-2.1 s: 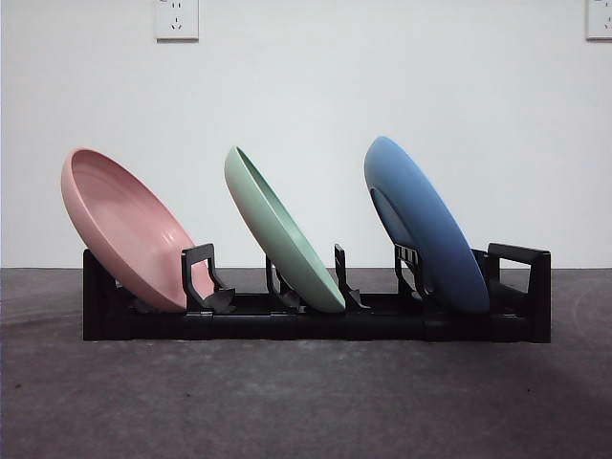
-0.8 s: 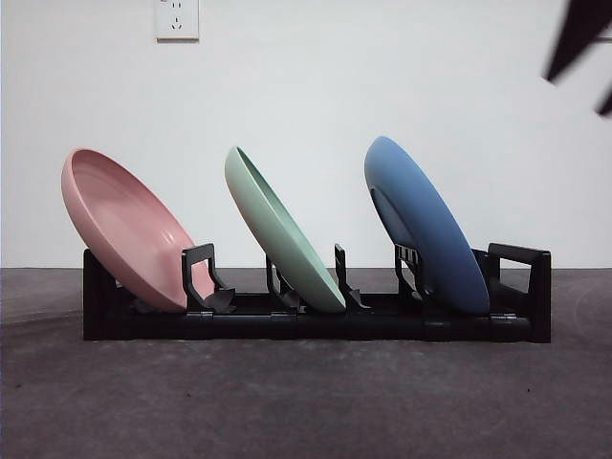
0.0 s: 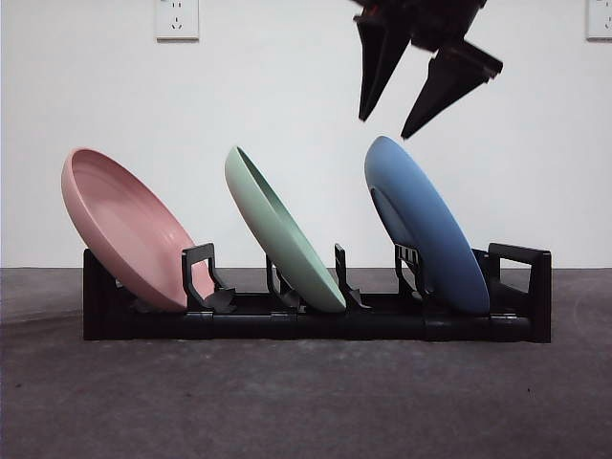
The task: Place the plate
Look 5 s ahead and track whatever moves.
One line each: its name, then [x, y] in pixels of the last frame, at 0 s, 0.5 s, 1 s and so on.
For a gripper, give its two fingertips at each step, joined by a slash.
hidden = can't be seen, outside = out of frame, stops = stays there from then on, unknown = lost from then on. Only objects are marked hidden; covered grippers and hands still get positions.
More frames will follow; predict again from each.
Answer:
blue plate: [427, 225] [426, 224] [418, 201] [414, 73] [450, 56] [436, 194] [303, 342] [288, 388] stops
right gripper: [362, 120]/[404, 138] [367, 158]/[394, 153] [365, 136]/[386, 126] [369, 42]/[389, 32] outside [490, 187]/[512, 173] [339, 397]/[355, 381] [378, 437]/[431, 437] [383, 62]/[435, 77] [434, 62]/[490, 80] [439, 65]/[495, 81]
left gripper: outside outside outside outside outside outside outside outside outside [32, 136]/[93, 124] [66, 169]/[95, 168]

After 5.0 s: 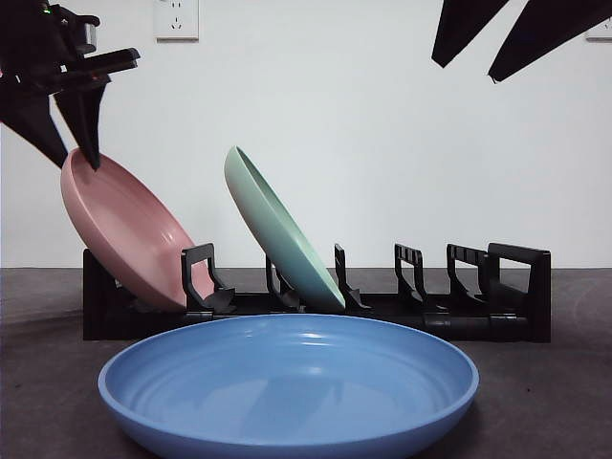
blue plate: [288, 388] [288, 388] [288, 388] [288, 388] [288, 388] [288, 388] [281, 390] [271, 393] stops
pink plate: [136, 230] [110, 187] [73, 128] [38, 130] [52, 217] [132, 282] [202, 322] [254, 366] [264, 374] stops
right gripper: [439, 65]/[494, 80] [449, 73]/[504, 87] [457, 76]/[511, 88] [458, 74]/[513, 84] [455, 65]/[510, 76] [458, 33]/[513, 48] [462, 14]/[517, 33] [464, 13]/[520, 32] [438, 11]/[494, 33] [292, 24]/[347, 58] [206, 120]/[254, 140]
left gripper: [67, 170]/[97, 169] [39, 131]/[58, 134] outside outside outside [0, 275]/[14, 258] [27, 303]/[63, 279] [70, 347]/[142, 313] [10, 249]/[113, 225] outside outside

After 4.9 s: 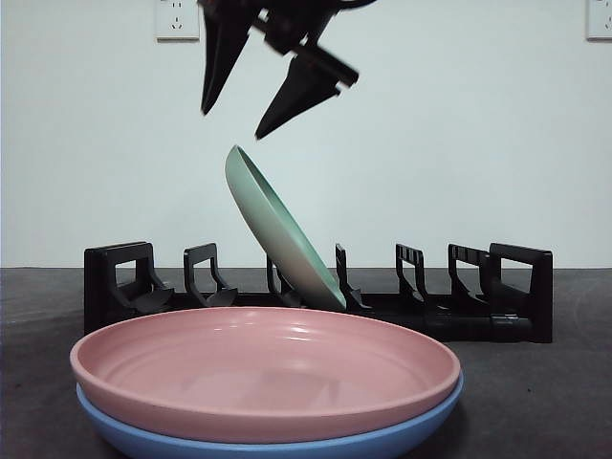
green plate: [283, 230] [280, 227] [286, 152] [332, 44] [420, 55] [317, 197] [265, 307] [264, 356] stops
right gripper: [204, 114]/[257, 138] [215, 146]/[242, 150] [209, 125]/[227, 120] outside outside [225, 208]/[239, 191] [199, 287]/[221, 269] [243, 249]/[275, 238] [395, 93]/[425, 95] [469, 83]/[481, 85] [469, 82]/[475, 84]

